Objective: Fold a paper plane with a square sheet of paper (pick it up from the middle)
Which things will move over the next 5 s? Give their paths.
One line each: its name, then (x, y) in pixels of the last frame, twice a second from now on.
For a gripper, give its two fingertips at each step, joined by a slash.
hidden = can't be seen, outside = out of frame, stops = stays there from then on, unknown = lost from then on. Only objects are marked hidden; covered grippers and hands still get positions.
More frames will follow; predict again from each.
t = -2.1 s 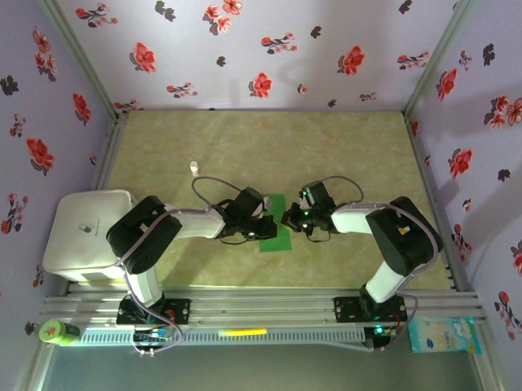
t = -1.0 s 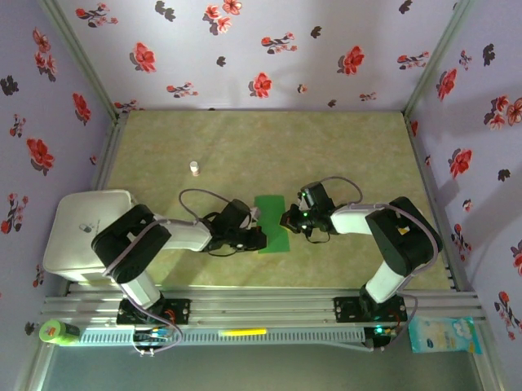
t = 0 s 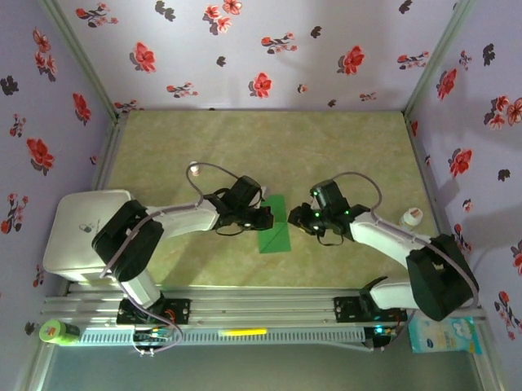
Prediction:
green folded paper: (272, 224) (272, 224) (272, 224) (272, 224) (272, 224) (272, 223) (271, 223) (271, 223) (271, 223) (279, 219) (297, 215)
robot's left gripper: (272, 223)/(272, 223) (266, 231)/(266, 231) (265, 233)/(265, 233) (265, 232)/(266, 232) (265, 233)/(265, 233) (266, 232)/(266, 232) (266, 232)/(266, 232) (266, 232)/(266, 232) (263, 231)/(266, 231) (256, 220)/(260, 220) (252, 218)/(256, 217)
robot's right gripper: (289, 220)/(295, 224) (288, 238)/(294, 241) (285, 243)/(291, 247) (281, 241)/(288, 245) (278, 225)/(287, 231) (278, 223)/(286, 228) (279, 223)/(284, 227) (280, 223)/(282, 225) (282, 222)/(282, 223) (287, 214)/(287, 214) (304, 212)/(304, 212)

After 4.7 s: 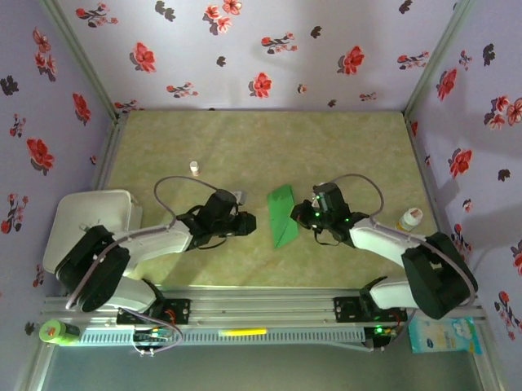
green folded paper: (282, 217) (304, 216) (311, 220) (314, 211) (310, 205) (291, 207) (274, 216) stops
robot's left gripper: (252, 222)/(255, 222) (252, 216)/(256, 216) (252, 217)/(256, 217) (229, 214)/(238, 214) (188, 211)/(212, 205) (170, 218)/(194, 210) (181, 219)/(196, 213) (218, 221)/(229, 216) (241, 215)/(251, 211) (248, 216)/(256, 213) (254, 218)/(261, 214)
robot's right gripper: (292, 214)/(292, 214) (312, 211)/(312, 211) (317, 218)/(317, 218) (318, 199)/(318, 199) (321, 189)/(321, 189) (282, 204)/(282, 204) (250, 221)/(263, 217) (292, 216)/(292, 216) (286, 221)/(286, 221) stops

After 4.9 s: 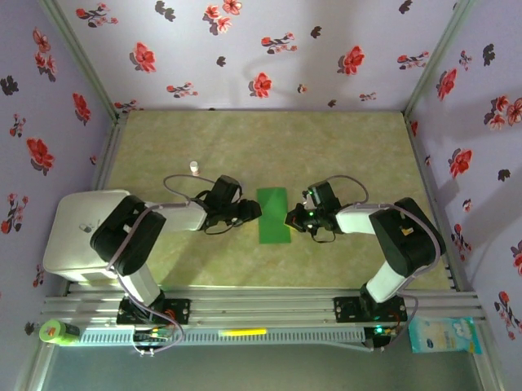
robot's left gripper: (253, 217)/(261, 213) (256, 218)/(262, 215) (258, 217)/(263, 215) (261, 216)/(265, 214) (261, 218)/(261, 218) (256, 224)/(256, 224) (257, 222)/(257, 222) (258, 221)/(258, 221) (259, 221)/(259, 221) (259, 221)/(259, 221) (245, 217)/(252, 212)
robot's right gripper: (286, 223)/(286, 223) (286, 223)/(286, 223) (286, 223)/(287, 223) (286, 223)/(287, 223) (285, 221)/(289, 223) (272, 236)/(280, 231) (263, 258)/(271, 244) (260, 252)/(268, 240) (261, 247)/(266, 241) (264, 243)/(264, 243) (263, 242)/(263, 242)

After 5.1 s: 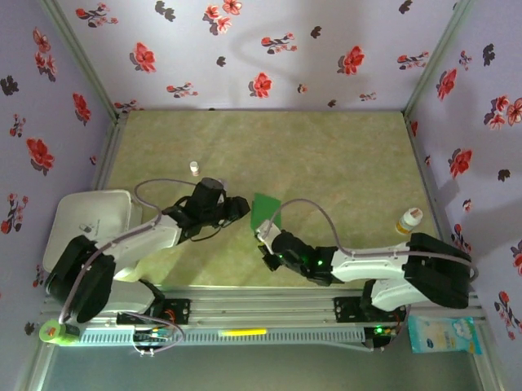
robot's left gripper: (240, 213)/(249, 208) (246, 195)/(251, 193) (263, 201)/(265, 200) (262, 209)/(263, 208) stops
robot's right gripper: (262, 241)/(262, 241) (259, 242)/(259, 242) (258, 244)/(258, 244) (266, 243)/(266, 243) (274, 234)/(274, 234) stops

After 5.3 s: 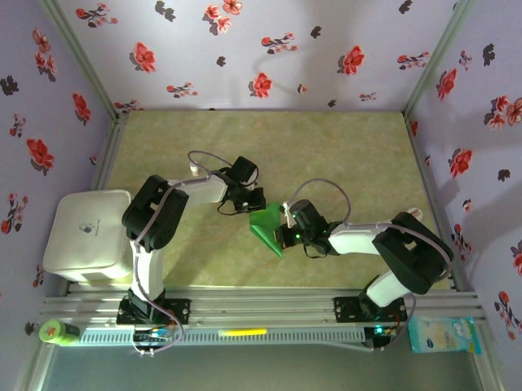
robot's left gripper: (262, 209)/(264, 208) (262, 204)/(267, 203) (266, 211)/(266, 211) (270, 223)/(270, 223) (266, 224)/(266, 224) (262, 200)/(262, 200) (261, 211)/(261, 211) stops

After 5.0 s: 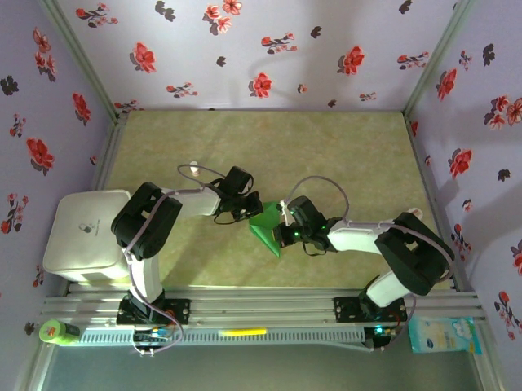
robot's left gripper: (261, 211)/(261, 211) (261, 211)/(261, 211) (261, 211)/(261, 211) (263, 196)/(263, 196) (265, 224)/(265, 224) (264, 227)/(264, 227) (261, 232)/(261, 232) stops
robot's right gripper: (275, 233)/(275, 233) (275, 233)/(275, 233) (275, 234)/(275, 234) (274, 233)/(274, 233) (274, 233)/(274, 233) (274, 233)/(274, 233) (274, 233)/(274, 233) (271, 223)/(280, 222) (270, 242)/(270, 242) (267, 245)/(267, 245) (269, 247)/(269, 247)

